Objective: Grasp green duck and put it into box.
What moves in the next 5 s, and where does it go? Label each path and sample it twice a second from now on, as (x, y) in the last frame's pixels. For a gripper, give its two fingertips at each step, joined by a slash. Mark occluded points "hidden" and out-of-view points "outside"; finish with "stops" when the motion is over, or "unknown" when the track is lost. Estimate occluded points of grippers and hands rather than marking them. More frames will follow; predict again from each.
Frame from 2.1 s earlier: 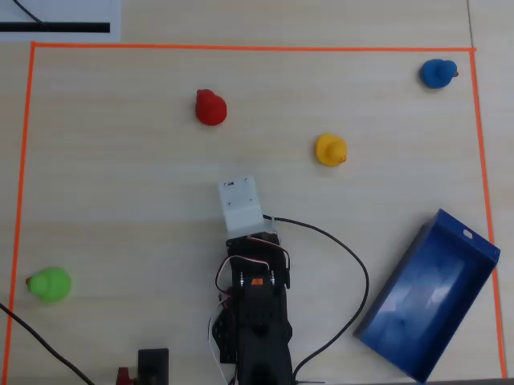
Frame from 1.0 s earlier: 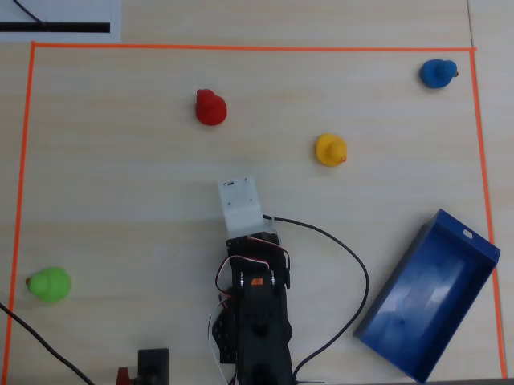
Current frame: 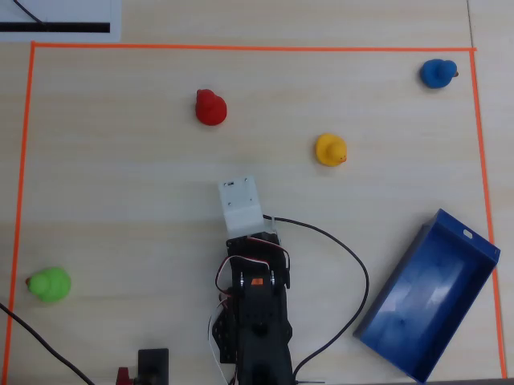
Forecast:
gripper: (253, 235)/(250, 236) (253, 236)/(252, 236) (231, 236)/(231, 236) (151, 281)/(143, 292) (87, 273)/(77, 288) (68, 298)/(52, 324) (42, 284)/(23, 311) (45, 273)/(25, 301) (47, 269)/(26, 295) (45, 269)/(29, 287) (43, 269)/(39, 274)

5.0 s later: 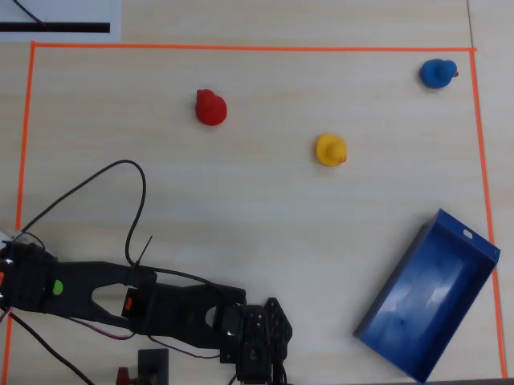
green rubber duck: (53, 278) hidden hidden (255, 134) (401, 171) hidden hidden hidden hidden (438, 277) (438, 277)
gripper: (43, 269)/(39, 274) (33, 249)/(28, 254) (99, 168)/(92, 171) (280, 113)/(273, 112) (428, 198)/(423, 193) (475, 277)/(472, 271) (459, 280)/(456, 274) (450, 279)/(447, 273) (446, 281)/(434, 260) (454, 162)/(454, 162) (284, 176)/(284, 176)

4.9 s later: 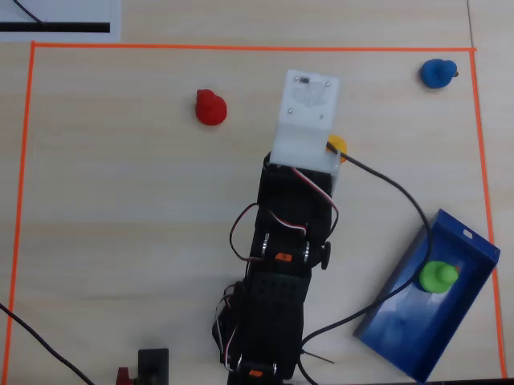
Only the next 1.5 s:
gripper: (304, 145)/(304, 145) (253, 237)/(253, 237) (252, 239)/(252, 239) (253, 241)/(244, 241)

